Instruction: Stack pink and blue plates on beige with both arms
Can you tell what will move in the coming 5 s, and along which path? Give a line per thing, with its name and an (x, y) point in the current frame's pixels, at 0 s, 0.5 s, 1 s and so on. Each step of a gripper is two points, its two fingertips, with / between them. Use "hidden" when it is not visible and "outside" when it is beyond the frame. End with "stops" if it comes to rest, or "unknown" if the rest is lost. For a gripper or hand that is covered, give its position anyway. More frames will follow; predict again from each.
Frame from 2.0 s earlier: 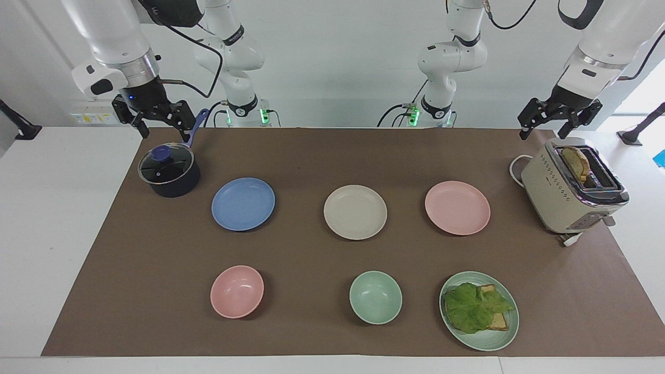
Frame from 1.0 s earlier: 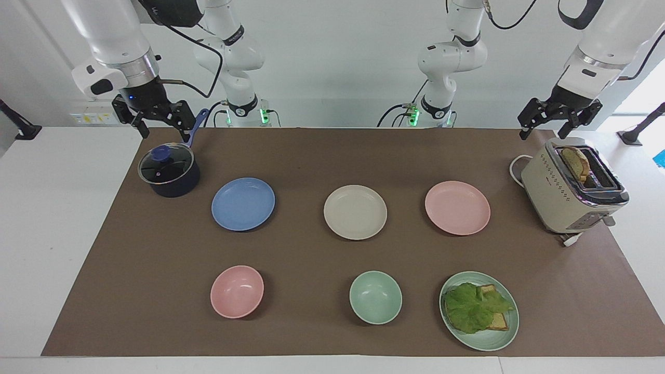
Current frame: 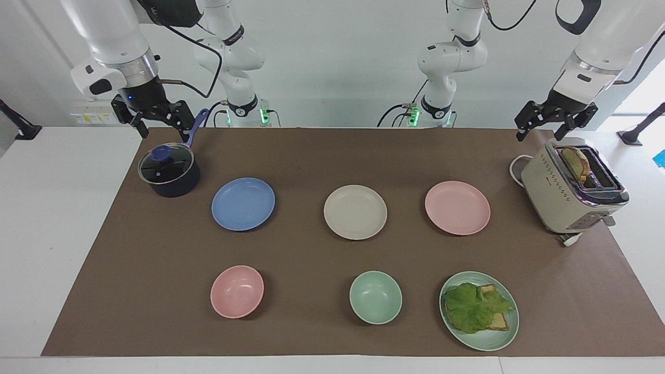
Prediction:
pink plate: (457, 208) (457, 208) (457, 208) (457, 208) (457, 208) (456, 207) (454, 197) (430, 185) (382, 180) (357, 192) (353, 200)
robot's left gripper: (521, 138)/(556, 138) (503, 170)/(534, 169) (490, 198)/(518, 196) (478, 205)/(504, 204) (475, 205)/(497, 204) (482, 205)/(483, 205) (485, 195)/(486, 195) (463, 186)/(465, 186) (413, 183)/(415, 184) (383, 196)/(384, 196) (382, 204)/(384, 204)

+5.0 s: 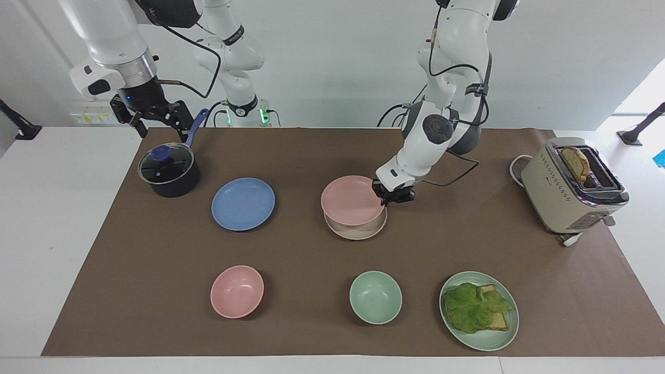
robot's left gripper: (382, 204)/(383, 204) (381, 206)/(385, 207) (375, 203)/(399, 210) (434, 213)/(462, 215) (495, 204)/(524, 202) (511, 173)/(543, 171) stops
robot's right gripper: (146, 135)/(184, 139) (146, 135)/(184, 139) (146, 135)/(184, 139) (146, 135)/(184, 139) (146, 135)/(184, 139) (145, 135)/(183, 139) (145, 135)/(183, 139) (144, 135)/(182, 139) (147, 149)/(185, 153) (164, 174)/(199, 178) (183, 192)/(214, 193)

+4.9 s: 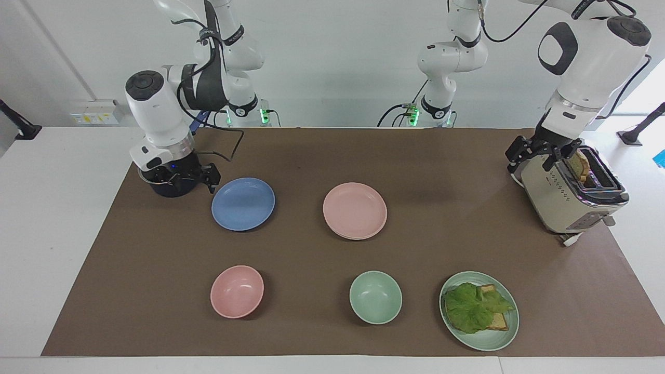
blue plate: (243, 204) (243, 204) (243, 204) (243, 204) (243, 204) (245, 204) (248, 205) (267, 197) (314, 193) (345, 196) (354, 202)
robot's right gripper: (179, 189)/(211, 191) (190, 197)/(220, 198) (195, 200)/(222, 201) (198, 202)/(222, 203) (206, 204)/(225, 203) (216, 205)/(218, 205) (217, 202)/(219, 202) (235, 195)/(237, 194) (280, 190)/(282, 190) (312, 193)/(314, 193) (322, 199)/(323, 199)

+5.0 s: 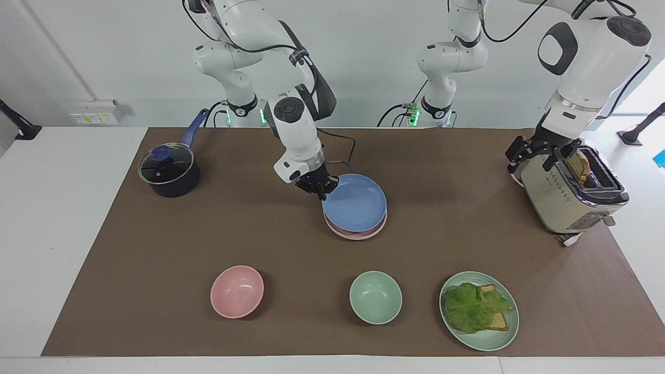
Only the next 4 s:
robot's right gripper: (322, 199)/(323, 199) (321, 202)/(322, 202) (321, 204)/(323, 204) (307, 201)/(330, 201) (243, 182)/(272, 186) (193, 154)/(223, 159) (167, 136)/(201, 142) (158, 130)/(193, 137) (157, 133)/(193, 139)

